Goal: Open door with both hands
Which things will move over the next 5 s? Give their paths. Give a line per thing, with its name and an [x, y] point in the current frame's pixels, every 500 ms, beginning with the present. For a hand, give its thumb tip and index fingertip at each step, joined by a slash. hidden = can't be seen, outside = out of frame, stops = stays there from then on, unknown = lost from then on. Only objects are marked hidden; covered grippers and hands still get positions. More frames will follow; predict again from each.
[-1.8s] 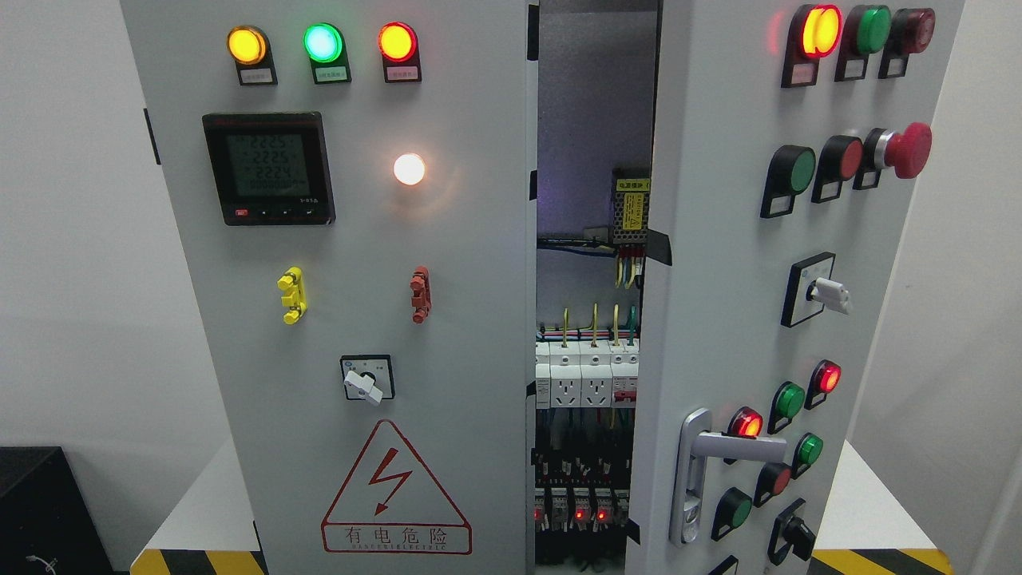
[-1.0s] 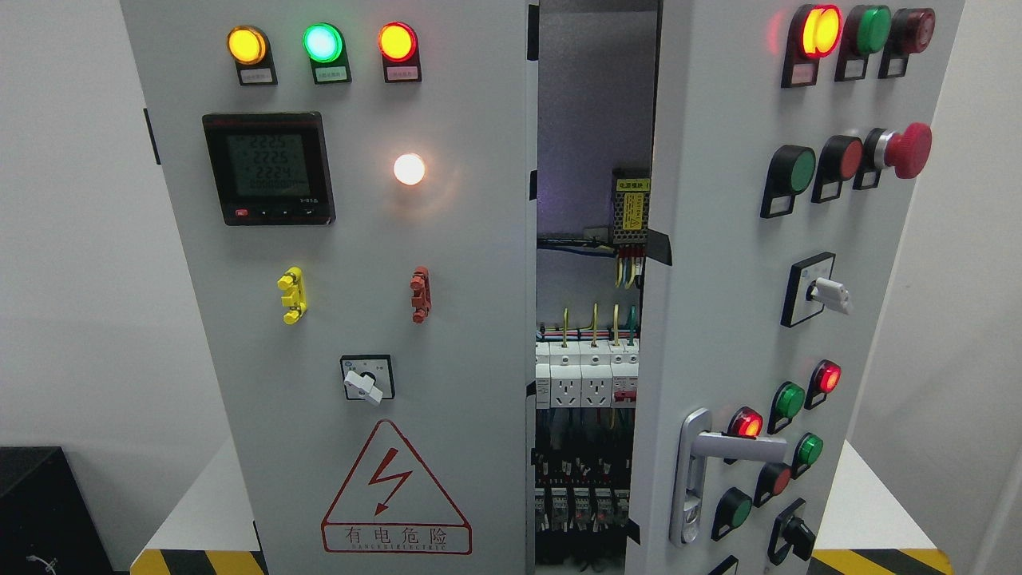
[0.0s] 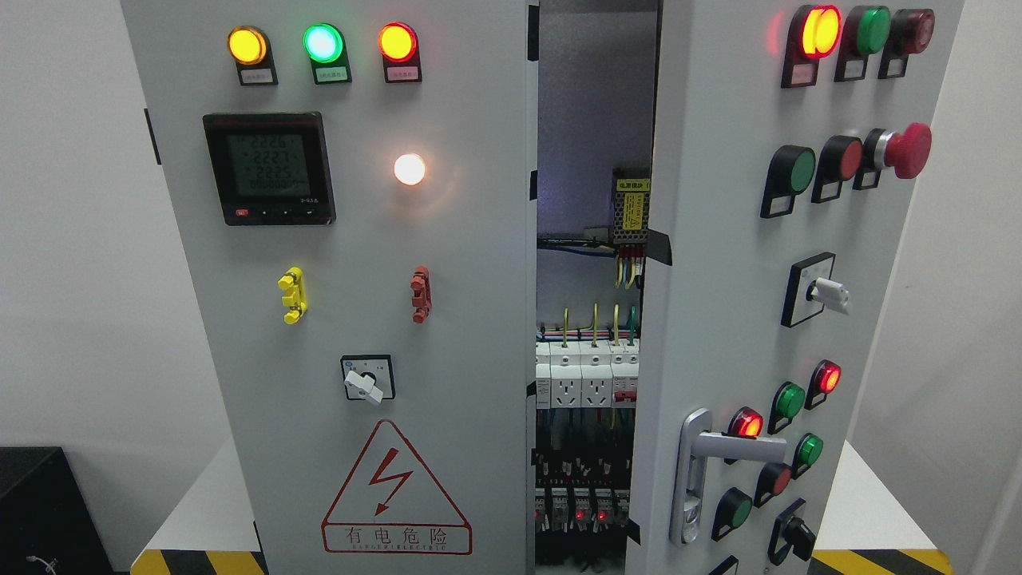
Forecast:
left robot hand: outside outside outside [0, 407]/[96, 358] [4, 366]/[160, 310] [34, 367]/[210, 302] [70, 415]/[244, 348] [128, 377]/[296, 321] [191, 314]/[353, 271] [301, 291]/[442, 260] [444, 296]/[554, 277]

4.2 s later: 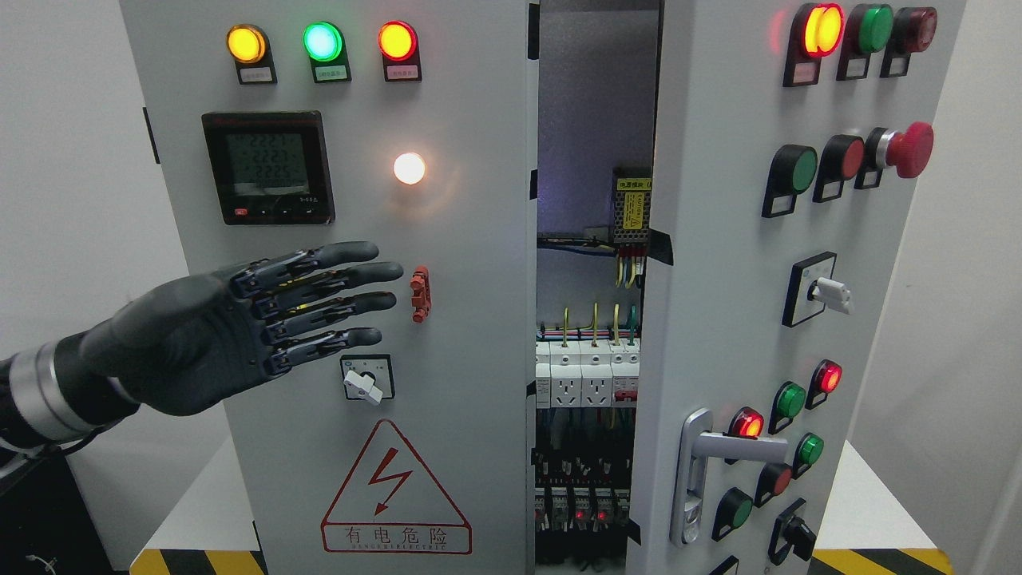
grey cabinet door with handle and push buttons: [771, 272] [771, 272] [771, 272] [771, 272] [837, 272] [901, 289] [932, 306] [942, 316] [945, 318] stops
left robot hand: [217, 287]/[377, 251] [361, 293]/[488, 267] [504, 298]/[600, 284] [647, 303]/[712, 300] [743, 317]/[799, 314] [864, 343]/[913, 338] [957, 371]/[987, 353] [1019, 393]/[1020, 355] [1020, 401]/[1020, 359] [1020, 409]/[1020, 364] [1020, 415]/[1020, 367]

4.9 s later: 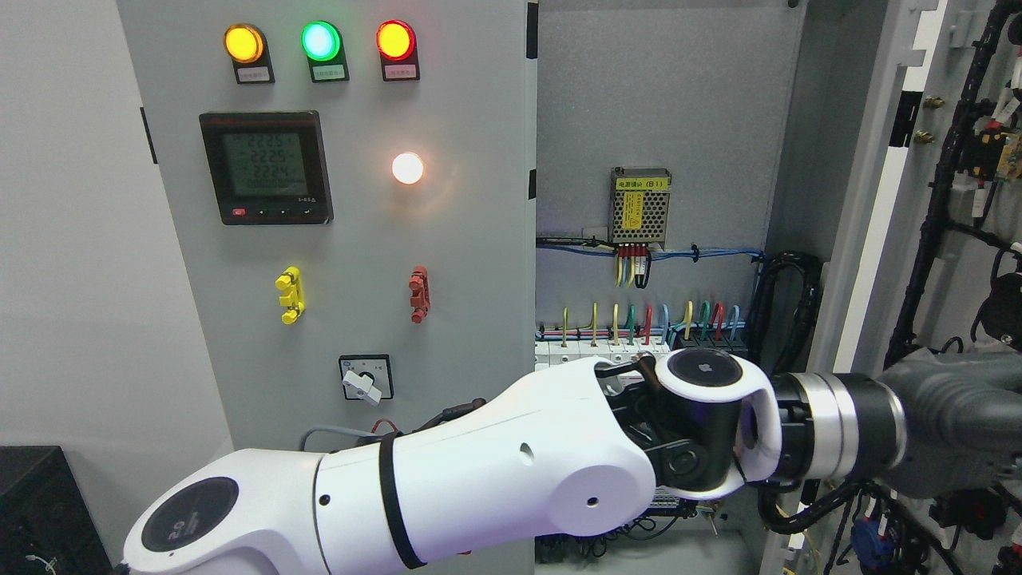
robot's left hand: outside [892, 422] outside outside outside outside outside outside outside outside outside

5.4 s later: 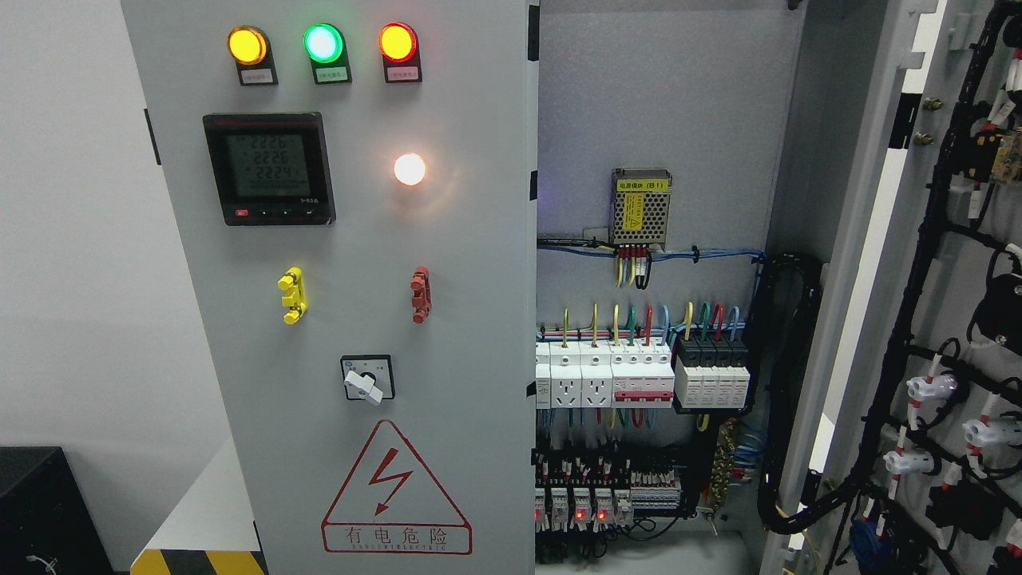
right robot hand: outside [687, 573]/[664, 553] [663, 573]/[634, 495] [639, 558]/[602, 430] [625, 477]/[586, 381] [610, 395]/[570, 333] [602, 366]/[567, 317] [604, 344]/[570, 304] [602, 330]/[568, 295] [597, 320]/[562, 289] [594, 313]/[554, 284]

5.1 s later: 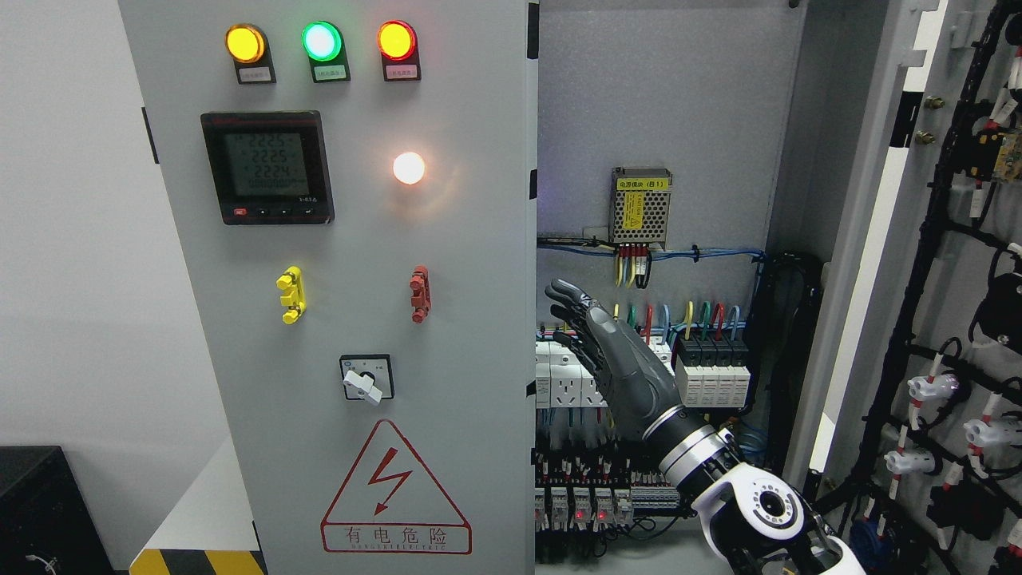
right robot hand: [594, 311]/[552, 283] [588, 302]/[541, 281] [589, 299]/[537, 278] [590, 297]/[533, 276] [591, 294]/[529, 273] [597, 283]/[532, 267] [597, 283]/[530, 267] [594, 284]/[525, 268] stops

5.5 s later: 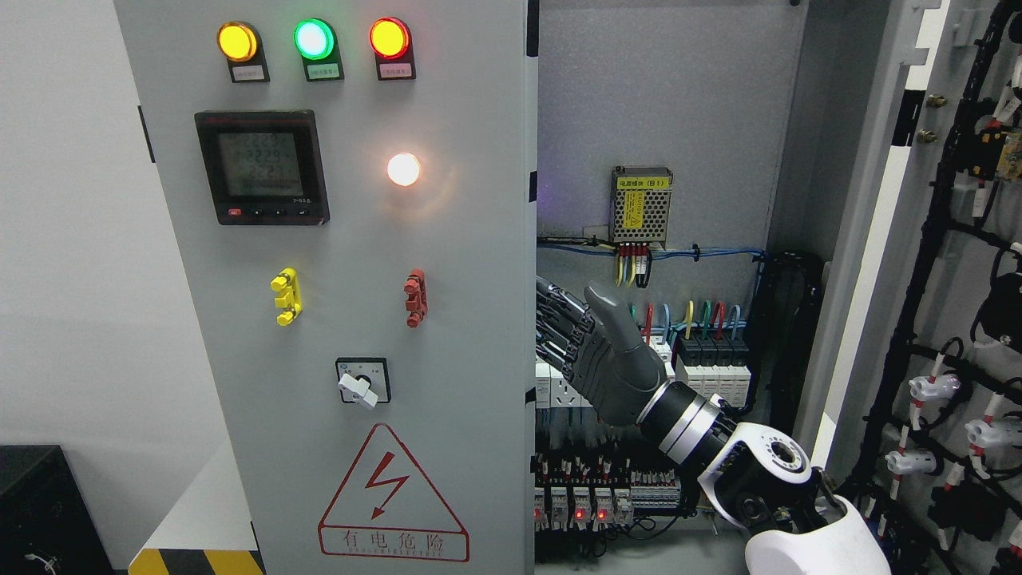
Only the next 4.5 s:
grey cabinet door with meter and warning sign: [358, 268] [345, 268] [332, 267] [321, 267] [319, 267] [319, 267] [319, 267] [319, 267] [319, 267] [311, 267]
right robot hand: [591, 286]/[522, 273] [589, 294]/[516, 280] [586, 302]/[511, 287] [580, 315]/[500, 299] [563, 346]/[471, 333] [560, 360]/[461, 349] [550, 366]/[450, 358] [537, 383]/[443, 381] [524, 410]/[436, 412] [507, 433]/[422, 436]

